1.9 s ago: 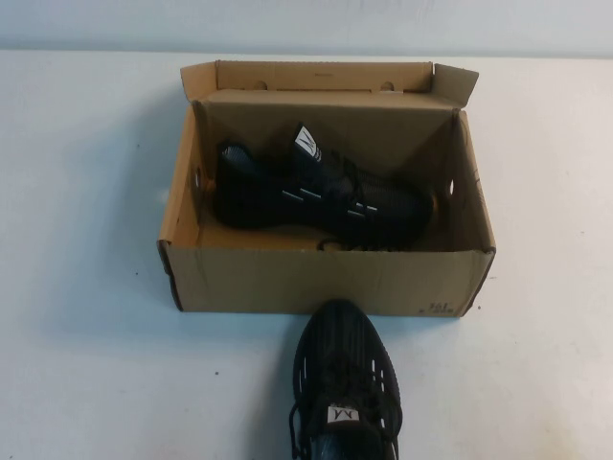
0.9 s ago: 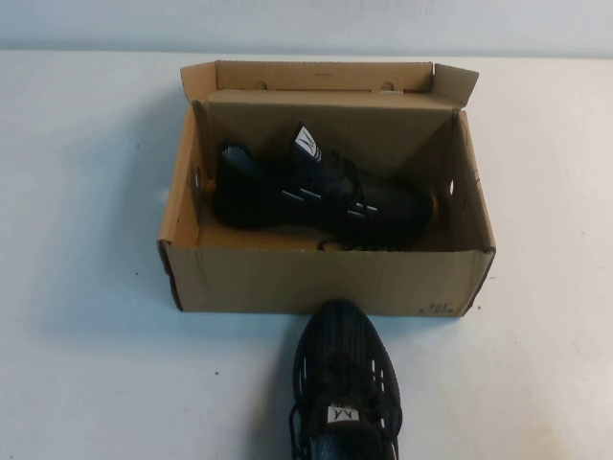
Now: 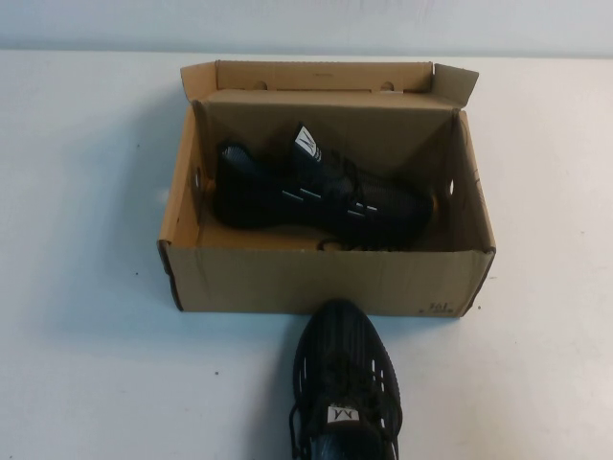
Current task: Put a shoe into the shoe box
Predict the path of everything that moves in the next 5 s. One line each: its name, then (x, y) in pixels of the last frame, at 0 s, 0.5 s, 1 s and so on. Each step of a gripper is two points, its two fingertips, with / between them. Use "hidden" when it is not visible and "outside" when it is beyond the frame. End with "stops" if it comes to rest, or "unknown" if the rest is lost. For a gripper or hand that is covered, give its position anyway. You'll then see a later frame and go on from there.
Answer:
black sneaker: (347, 391) (347, 391) (347, 391) (347, 391) (347, 391) (347, 391) (347, 391) (347, 391) (344, 392) (343, 393) (307, 410)
robot's right gripper: (569, 130)/(569, 130) outside outside outside (605, 252)/(605, 252) (408, 351)/(408, 351) outside outside outside outside outside

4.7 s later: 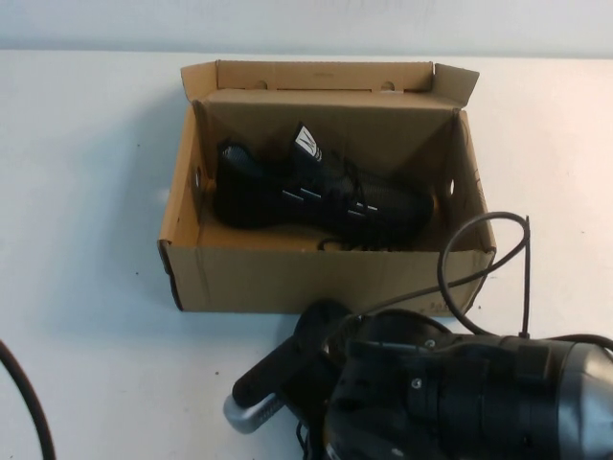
black sneaker: (343, 393) (283, 422) (310, 369) (337, 316) (356, 268) (338, 242) (321, 217) (310, 230) (307, 233) (312, 209) (313, 191)
robot's left gripper: outside outside (76, 334)/(76, 334) (185, 289)/(185, 289) (182, 238)/(183, 238) (172, 252)/(205, 222) (216, 238)/(241, 193) (243, 225)/(249, 215) (245, 225)/(251, 219) (232, 175)/(239, 171) (217, 153)/(225, 151)
robot's right gripper: outside outside (393, 352)/(394, 351) (437, 291)/(437, 290) (451, 276)/(451, 274) (438, 254)/(438, 253) (397, 227)/(398, 225) (392, 242)/(393, 240) (385, 283)/(393, 253) (391, 302)/(434, 224) (383, 130)/(461, 110)

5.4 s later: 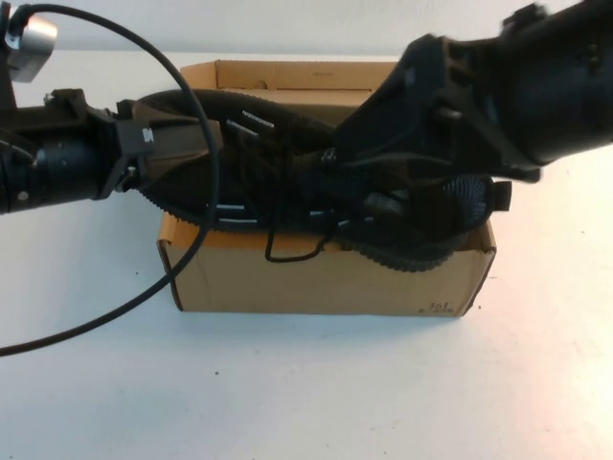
black sneaker: (314, 176) (313, 165) (294, 153) (284, 147) (276, 142) (267, 152) (265, 154) (304, 166) (324, 142) (313, 185) (312, 218)
robot's left gripper: (216, 146)/(224, 145) (216, 134)/(224, 133) (209, 123)/(217, 122) (201, 110)/(209, 108) (194, 113)/(203, 111) (195, 116)/(206, 114) (178, 105)/(202, 86) (110, 47)/(119, 19) (105, 37)/(114, 9) stops
robot's right gripper: (347, 140)/(407, 159) (324, 129)/(378, 159) (265, 118)/(311, 154) (252, 89)/(287, 118) (250, 118)/(274, 137) (265, 135)/(269, 138) (277, 138)/(280, 140) (331, 110)/(334, 112) (334, 73)/(337, 75) (307, 107)/(311, 109) (337, 186)/(339, 188)

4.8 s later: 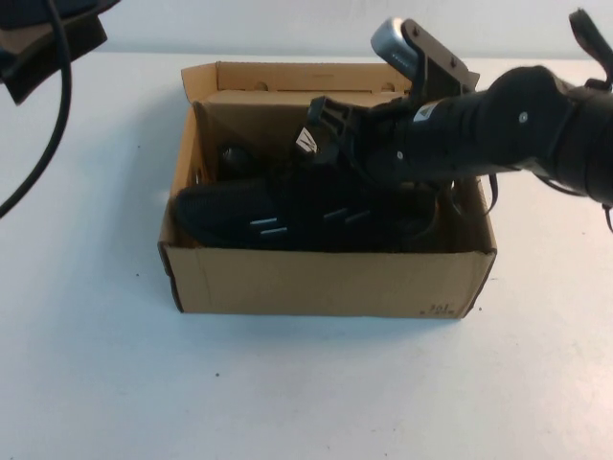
black sneaker: (306, 211) (321, 230) (320, 243) stops
robot's left gripper: (105, 37)/(114, 9) (106, 37)/(114, 9) (110, 47)/(120, 28) (128, 148)/(128, 149) outside outside outside outside outside outside outside
robot's right gripper: (322, 157)/(325, 159) (343, 199)/(347, 201) (333, 161)/(364, 172) outside (552, 97)/(552, 96) outside outside stops

